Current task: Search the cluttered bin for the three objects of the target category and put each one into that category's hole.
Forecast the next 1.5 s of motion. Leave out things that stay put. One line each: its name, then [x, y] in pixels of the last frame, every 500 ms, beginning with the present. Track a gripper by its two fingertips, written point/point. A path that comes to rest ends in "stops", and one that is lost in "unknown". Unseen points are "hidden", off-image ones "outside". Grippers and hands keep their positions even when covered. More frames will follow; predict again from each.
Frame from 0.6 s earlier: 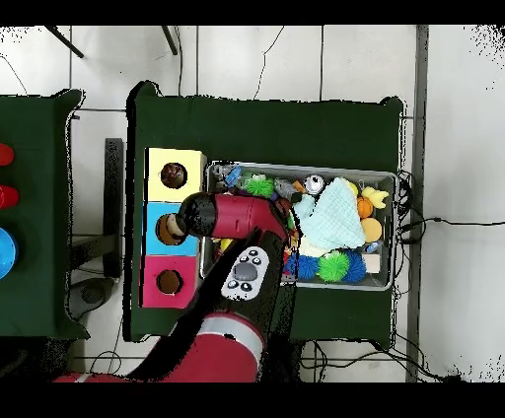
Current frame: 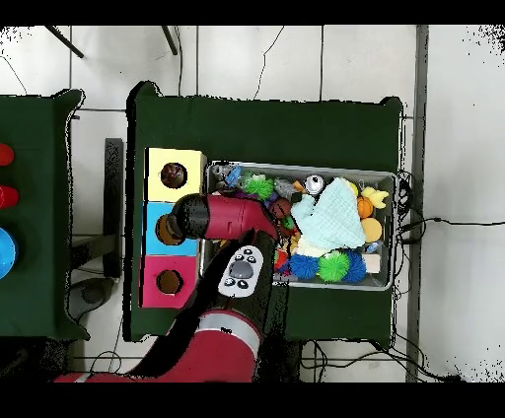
gripper: [234, 209]/[234, 209] [231, 201]/[231, 201] [251, 183]/[251, 183] [254, 170]/[262, 184]

